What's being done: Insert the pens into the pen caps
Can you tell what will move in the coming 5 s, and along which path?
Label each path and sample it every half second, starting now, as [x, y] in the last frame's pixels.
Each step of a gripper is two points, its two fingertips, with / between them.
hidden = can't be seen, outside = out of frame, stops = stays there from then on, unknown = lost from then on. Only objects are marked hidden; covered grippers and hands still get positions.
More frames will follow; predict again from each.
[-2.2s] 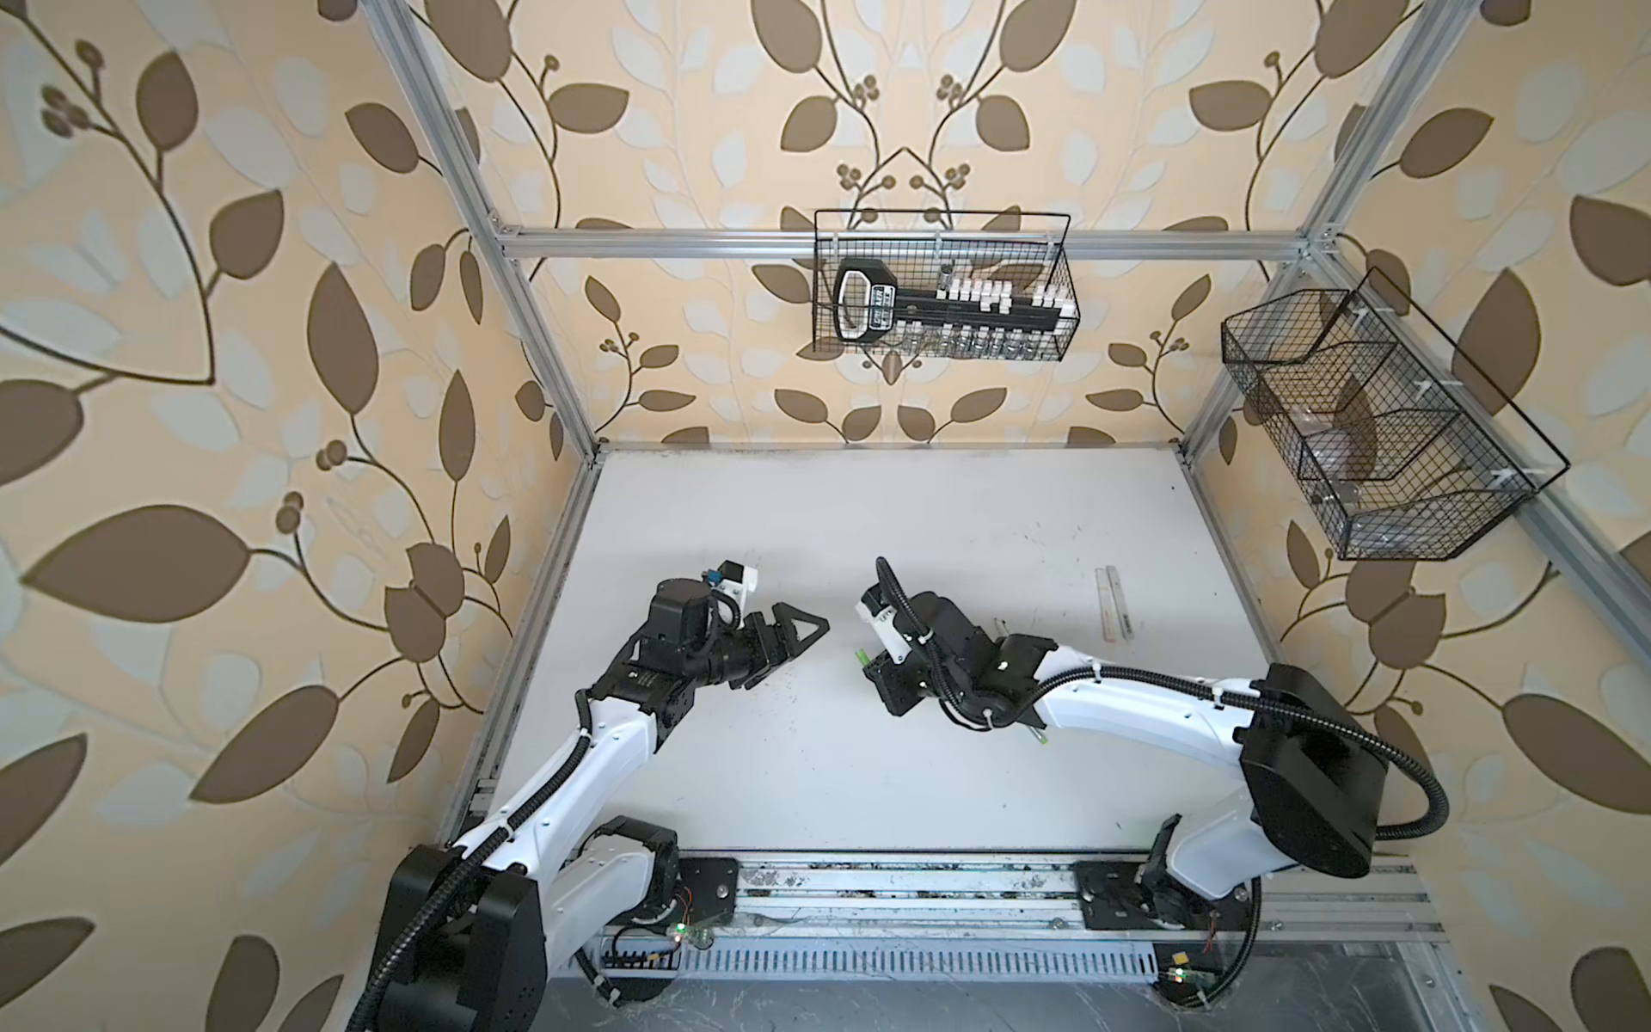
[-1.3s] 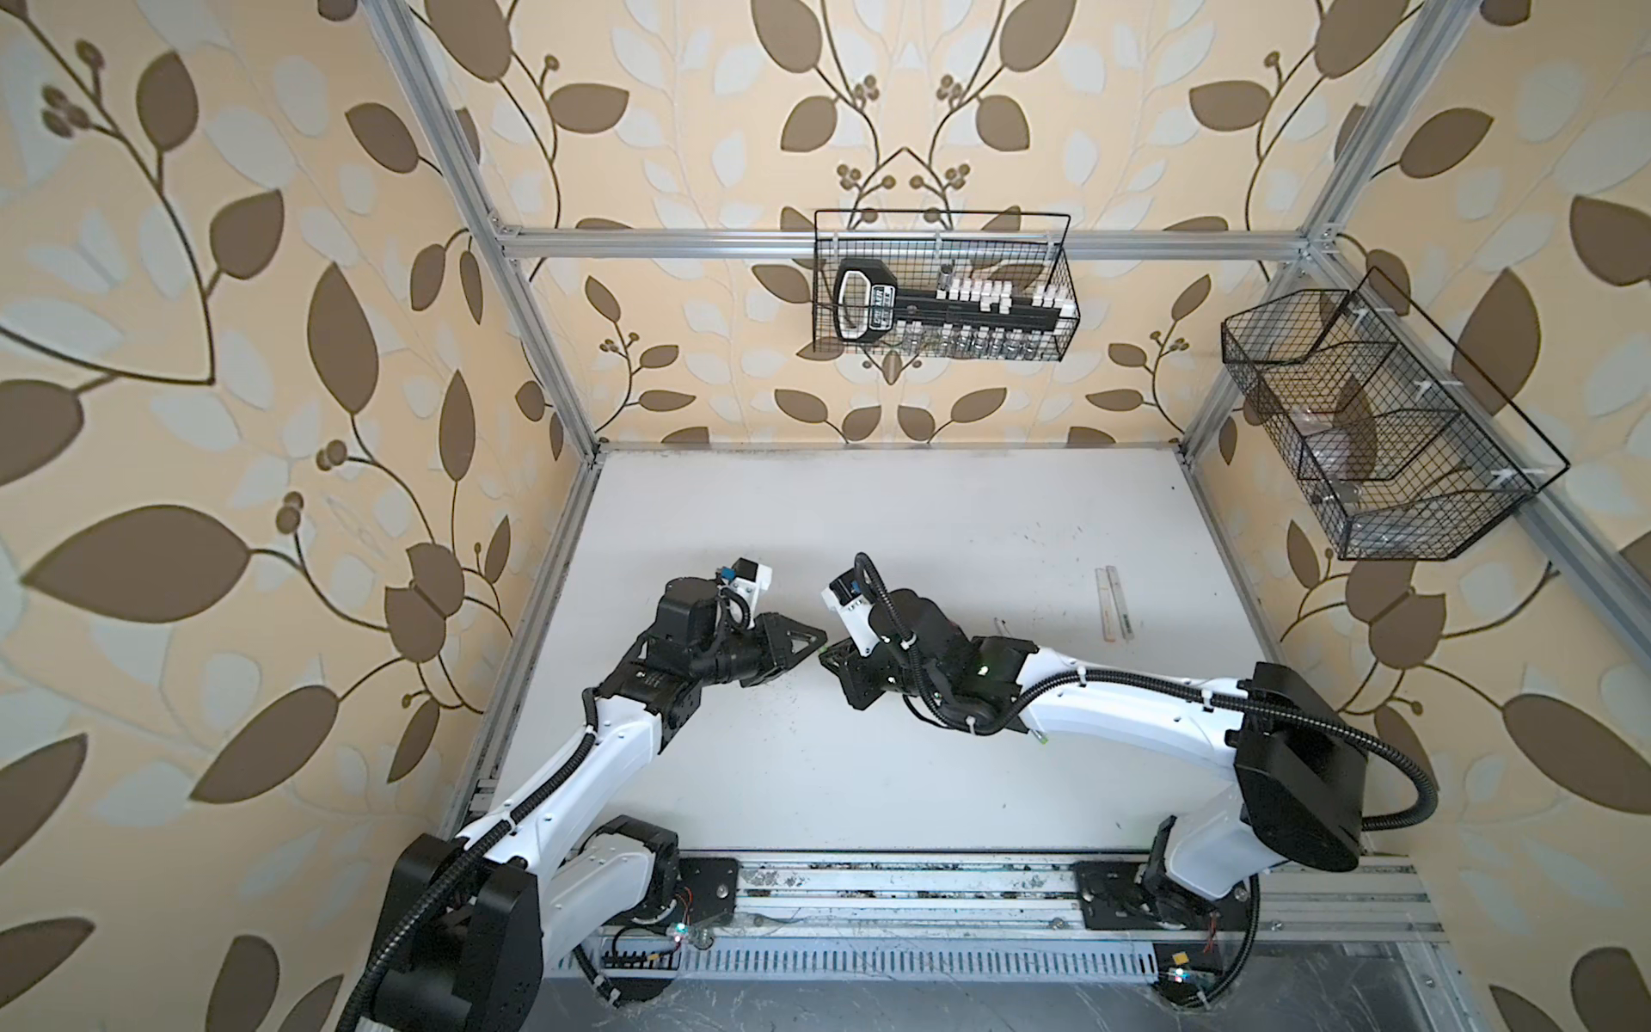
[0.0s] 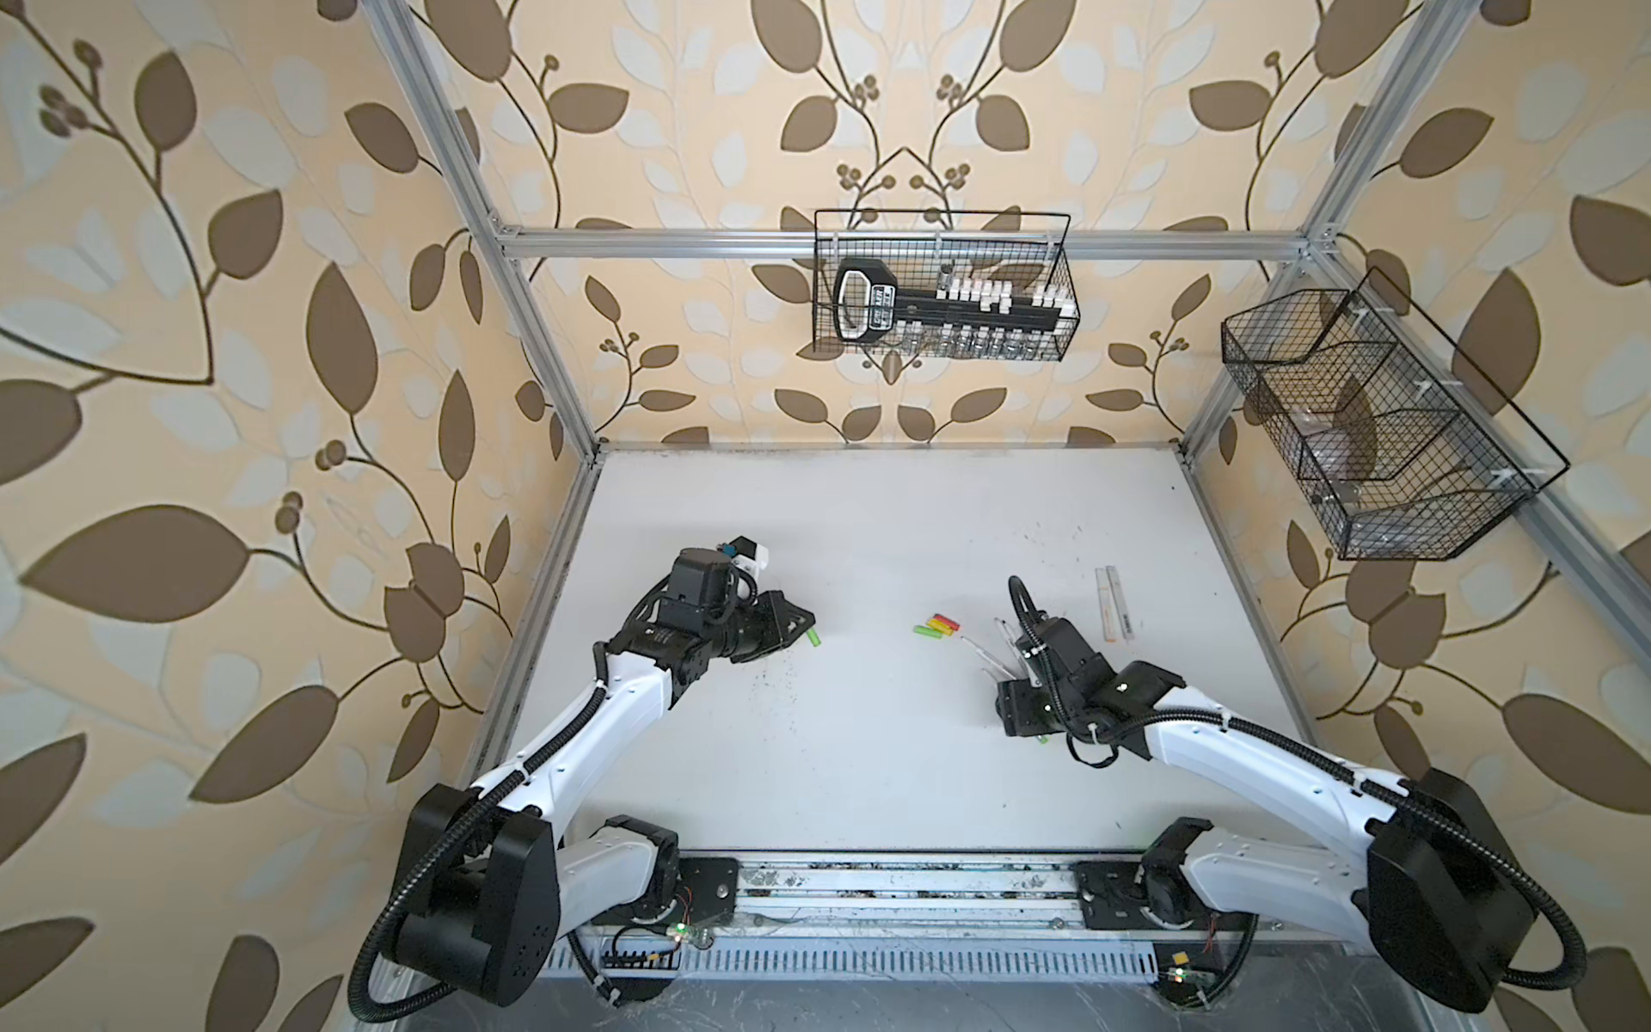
green pen cap: [813, 635] [815, 630] [815, 630] [823, 617] [838, 617] [853, 623] [857, 624] stops
white pen with green tip: [1014, 704] [1014, 704] [984, 719] [928, 731] [897, 716] [887, 695] stops
left gripper: [815, 617]/[810, 624] [818, 611]/[813, 619] [818, 611]/[813, 619] [826, 599]/[821, 607] [839, 599]/[834, 607] [854, 605]/[848, 613] [857, 606]/[851, 614] [857, 606]/[851, 614] [857, 609]/[851, 617] [861, 614]/[856, 621] [866, 618]/[861, 626]
right gripper: [998, 707]/[1014, 689] [1006, 709]/[1014, 699] [974, 716]/[984, 708] [914, 721]/[924, 714] [882, 705]/[890, 697] [874, 685]/[881, 677] [875, 681]/[882, 673] stops

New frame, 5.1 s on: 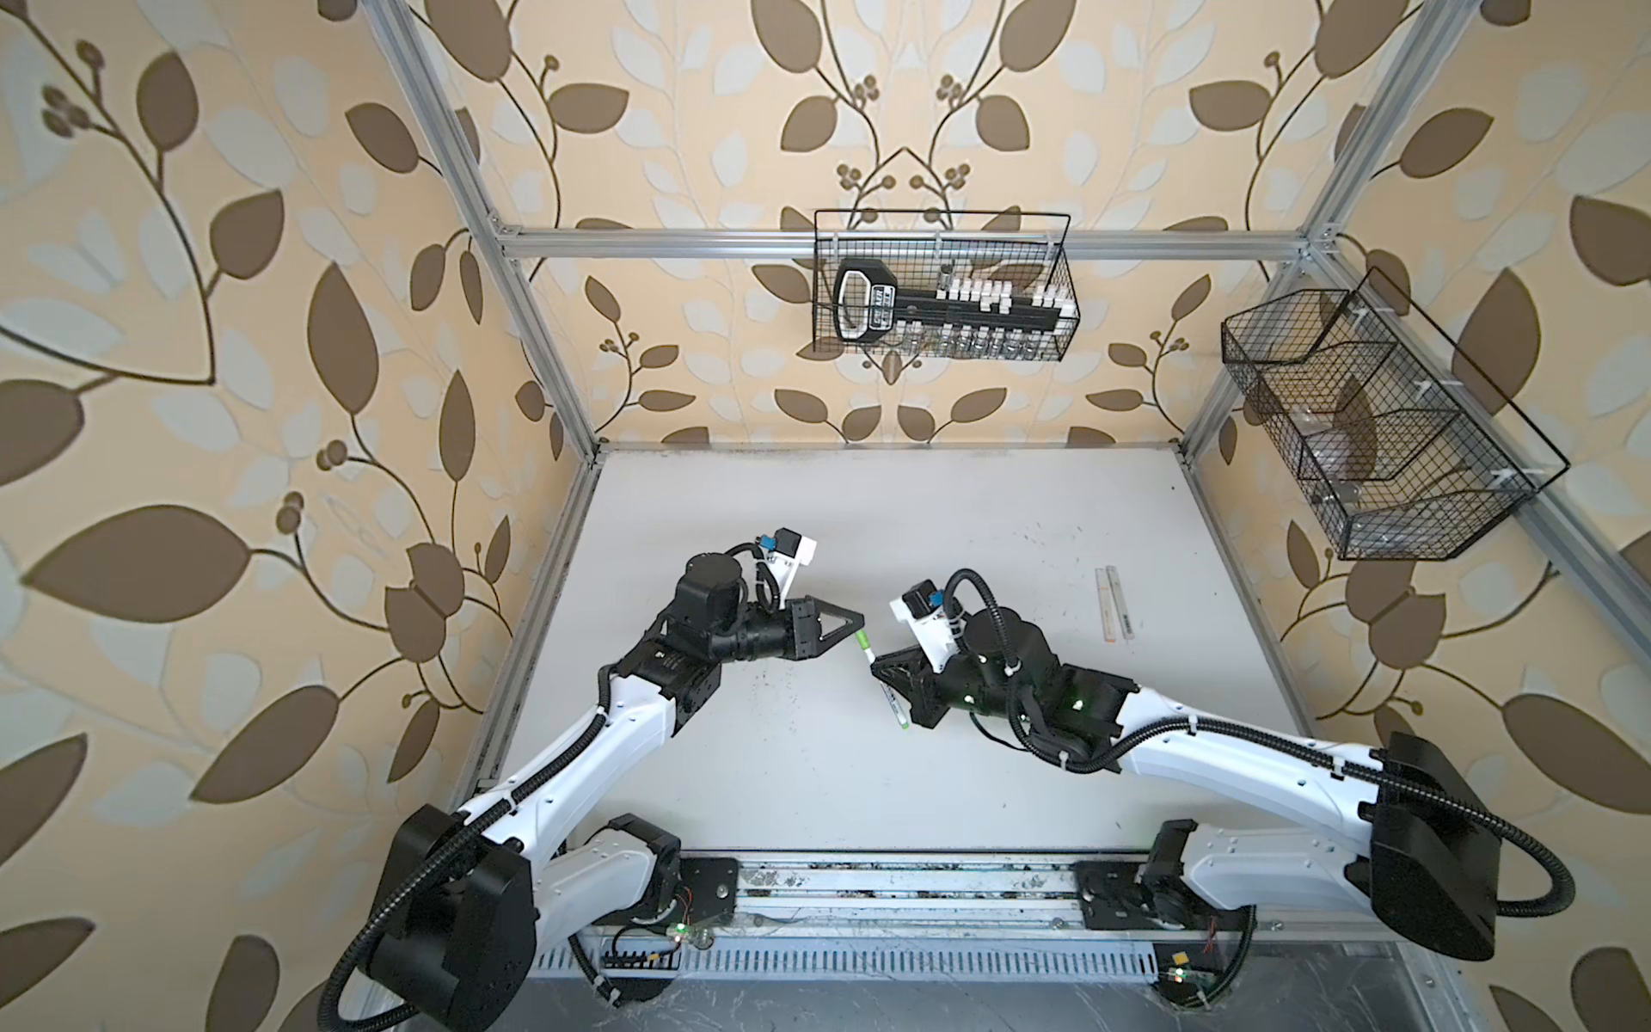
green pen cap: [862, 635] [857, 625] [853, 619] [847, 618] [842, 619] [843, 624] [845, 625] [845, 619] [843, 611] [858, 600] [908, 580]
white pen with green tip: [885, 684] [880, 672] [876, 666] [871, 665] [867, 665] [869, 668] [869, 669] [868, 663] [866, 654] [878, 640] [974, 619]
left gripper: [867, 619]/[862, 627] [872, 627]/[865, 635] [875, 633]/[867, 641] [870, 633]/[863, 640] [861, 625]/[853, 633] [852, 613]/[846, 623] [847, 604]/[842, 615] [848, 598]/[843, 608] [845, 591]/[839, 602] [843, 583]/[833, 599] [842, 582]/[824, 606]
right gripper: [869, 671]/[880, 663] [865, 660]/[875, 652] [861, 654]/[871, 646] [856, 659]/[866, 652] [851, 667]/[861, 659] [850, 669]/[860, 662] [849, 668]/[859, 660] [848, 659]/[858, 652] [845, 651]/[856, 645] [860, 642]/[871, 635] [962, 625]/[973, 621]

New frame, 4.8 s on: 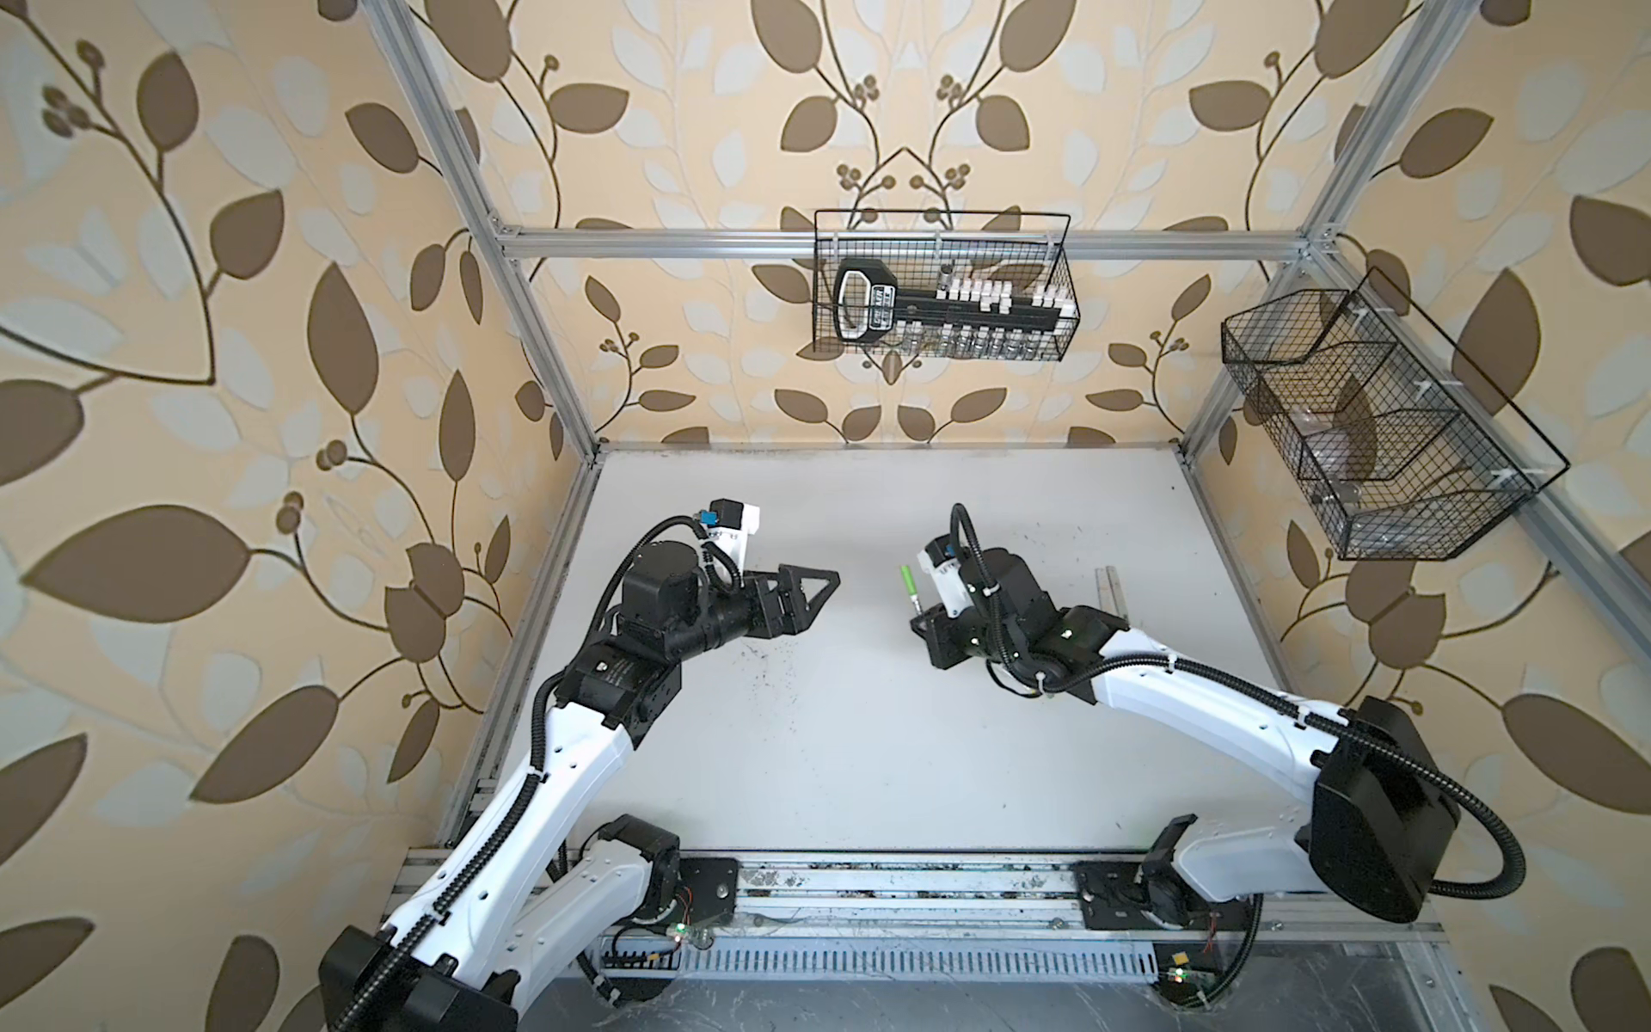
green pen cap: [908, 580] hidden hidden hidden hidden [1091, 586] stops
white pen with green tip: [921, 619] [1054, 619] [1088, 614] [1095, 616] stops
left gripper: [841, 575]/[823, 601] [843, 593]/[825, 614] [846, 599]/[828, 620] [846, 602]/[828, 622] [840, 607]/[822, 627] [814, 621]/[798, 637] [808, 617]/[792, 635] stops
right gripper: [911, 624]/[921, 619] [1040, 627]/[1052, 624] [1058, 618]/[1079, 615] [1024, 611]/[1043, 604] [980, 615]/[998, 604] [916, 649]/[931, 636] [905, 652]/[920, 640] [902, 639]/[917, 628] [893, 630]/[908, 619] [864, 639]/[877, 629] [847, 649]/[860, 639]

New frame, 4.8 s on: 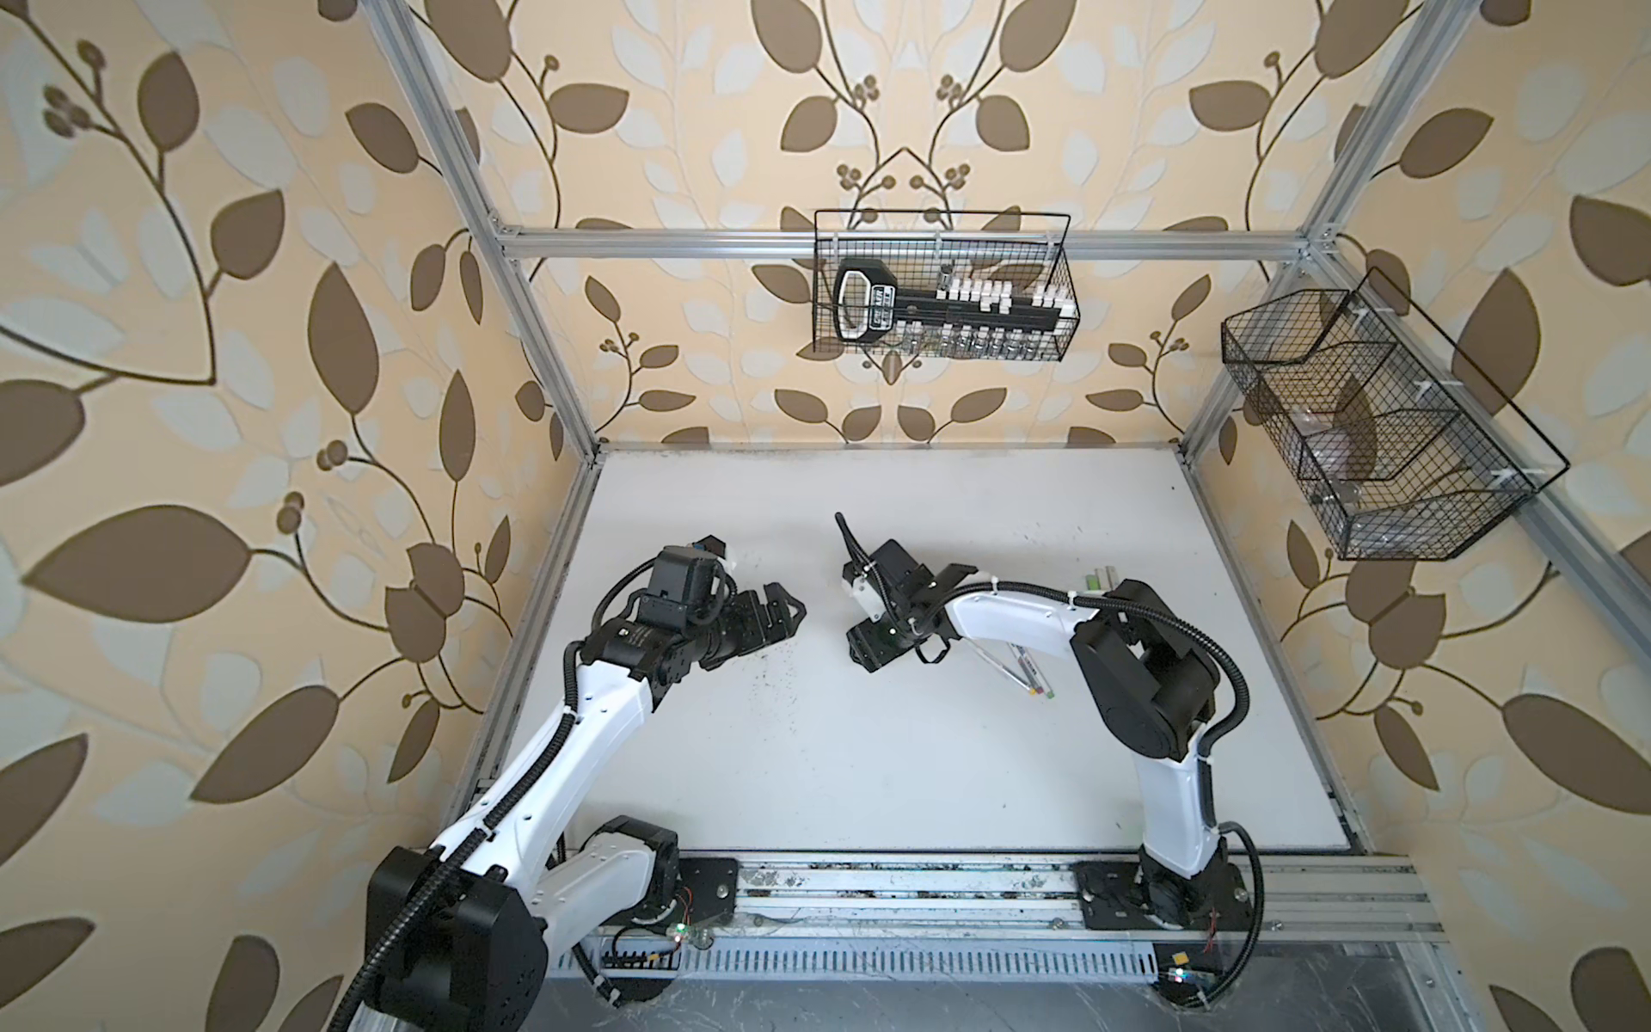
right gripper: [851, 648]/[864, 637] [840, 652]/[853, 642] [829, 661]/[843, 650] [833, 684]/[849, 670] [853, 695]/[871, 678] [867, 697]/[885, 680] [869, 693]/[885, 677] [870, 683]/[882, 671] [870, 680]/[881, 670] [871, 678]/[880, 669] [861, 669]/[869, 661]

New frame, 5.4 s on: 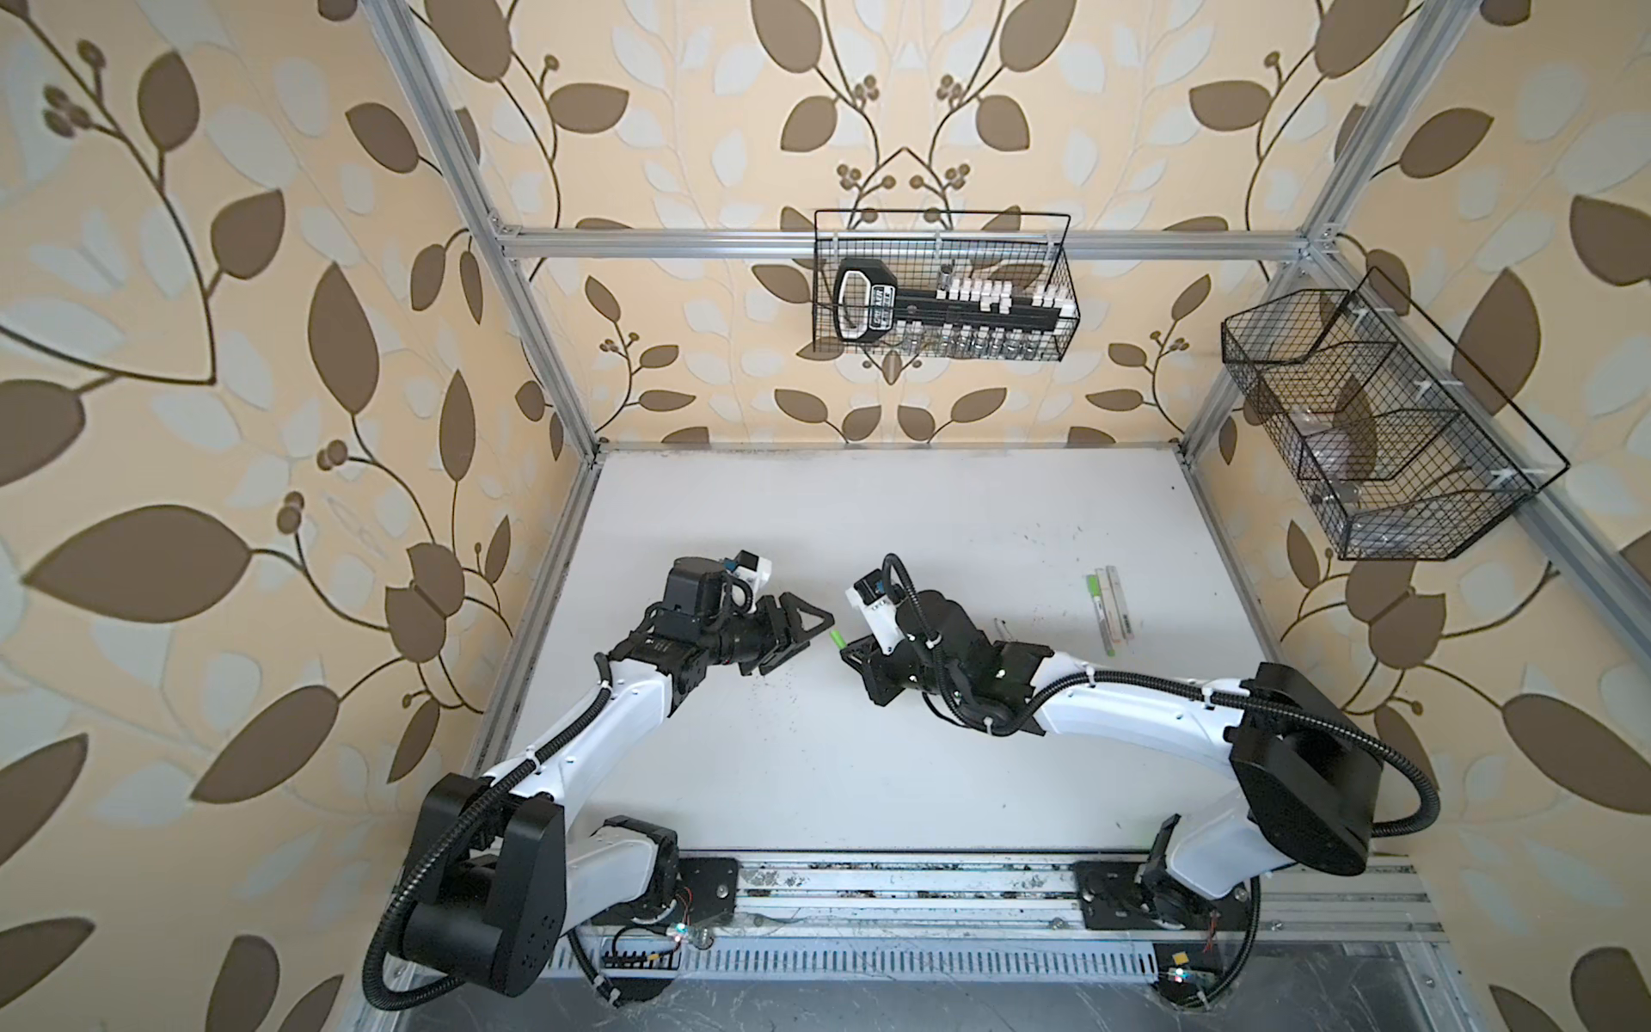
green pen cap: [838, 640] [832, 645] [823, 646] [806, 650] [798, 675] [799, 679] [802, 672] [811, 659] [820, 646] [827, 640] [834, 634]
white pen with green tip: [1019, 655] [1019, 655] [1019, 655] hidden hidden hidden hidden hidden [905, 684] [892, 684] [878, 684]
left gripper: [836, 619]/[813, 642] [836, 626]/[820, 642] [832, 630]/[823, 640] [814, 632]/[806, 640] [806, 655]/[800, 665] [810, 660]/[802, 671] [814, 653]/[806, 663] [821, 639]/[814, 649] [828, 625]/[822, 636] [835, 619]/[829, 629] [842, 613]/[836, 623]
right gripper: [841, 655]/[849, 648] [832, 659]/[840, 652] [849, 653]/[861, 644] [912, 645]/[929, 633] [969, 659]/[989, 646] [983, 671]/[1000, 659] [970, 675]/[985, 665] [938, 683]/[950, 674] [905, 691]/[915, 683] [888, 689]/[898, 682] [871, 687]/[881, 679]

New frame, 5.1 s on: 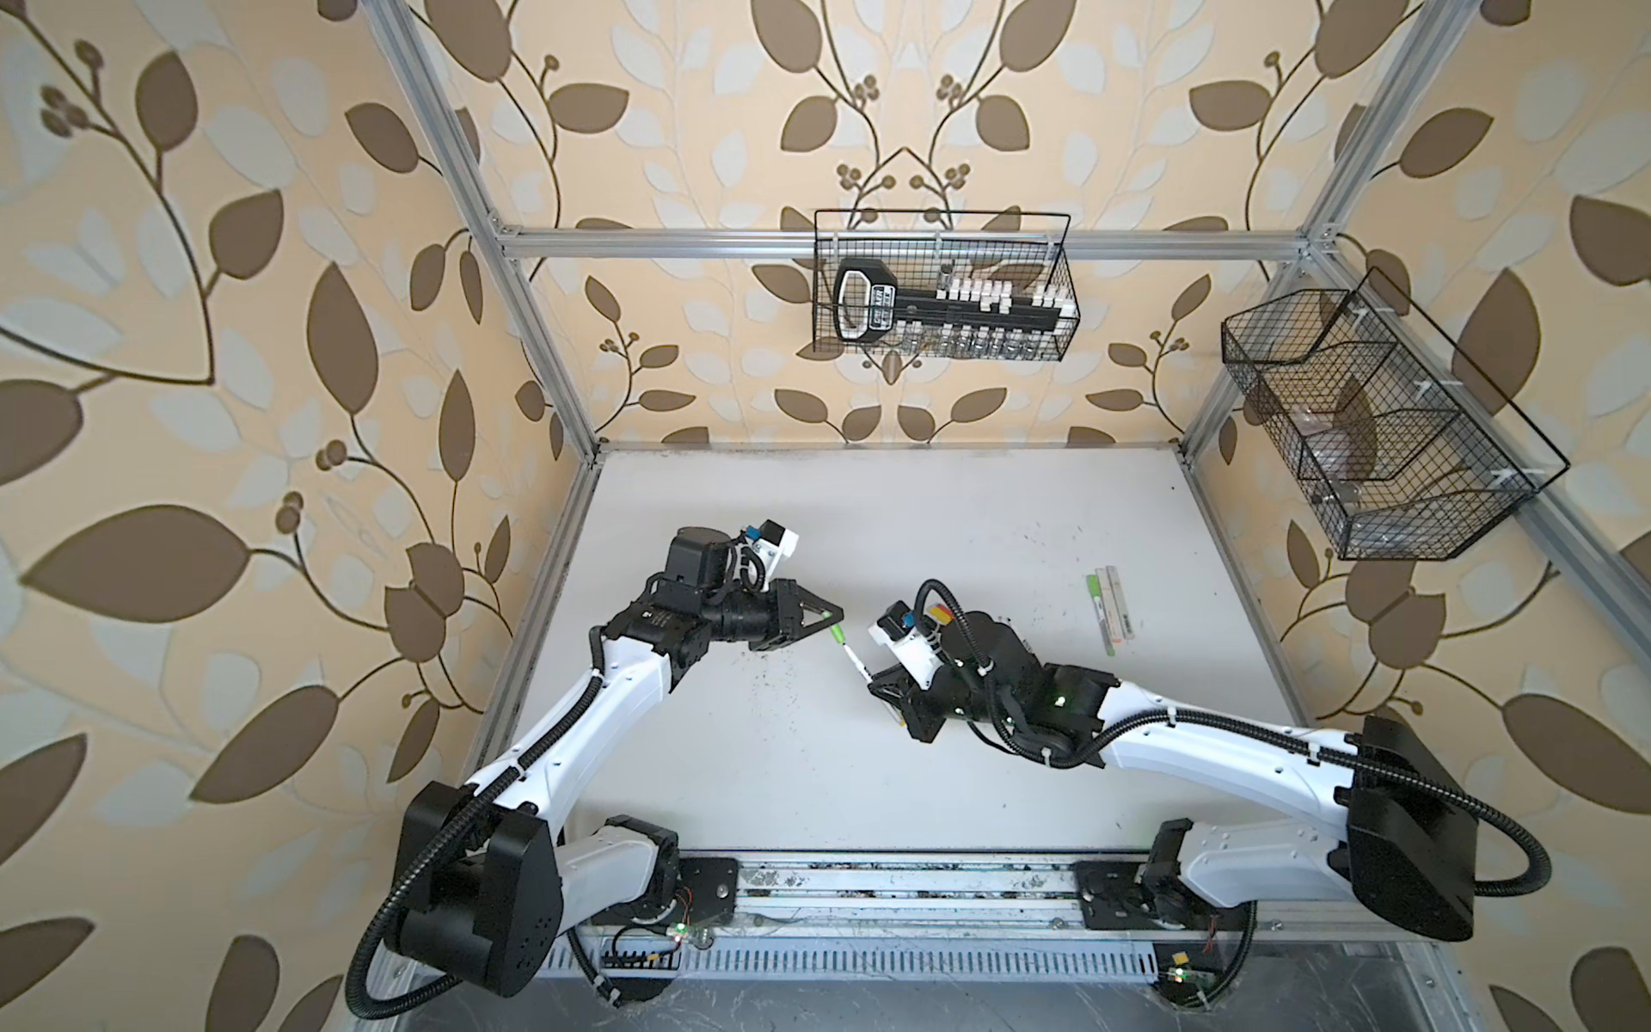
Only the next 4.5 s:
green pen cap: [836, 632] [838, 633] [843, 637] [850, 637] [850, 632] [846, 627] [850, 630] [854, 631] [884, 607] [1005, 573]
white pen with green tip: [875, 684] [875, 682] [876, 682] [877, 680] [876, 674] [875, 668] [879, 670] [883, 670] [909, 648] [1017, 613]
right gripper: [867, 686]/[877, 679] [867, 685]/[877, 677] [867, 681]/[877, 674] [864, 675]/[875, 667] [861, 668]/[871, 660] [859, 660]/[869, 653] [863, 663]/[873, 655] [867, 664]/[877, 656] [895, 636]/[905, 631] [1006, 616]/[1016, 611]

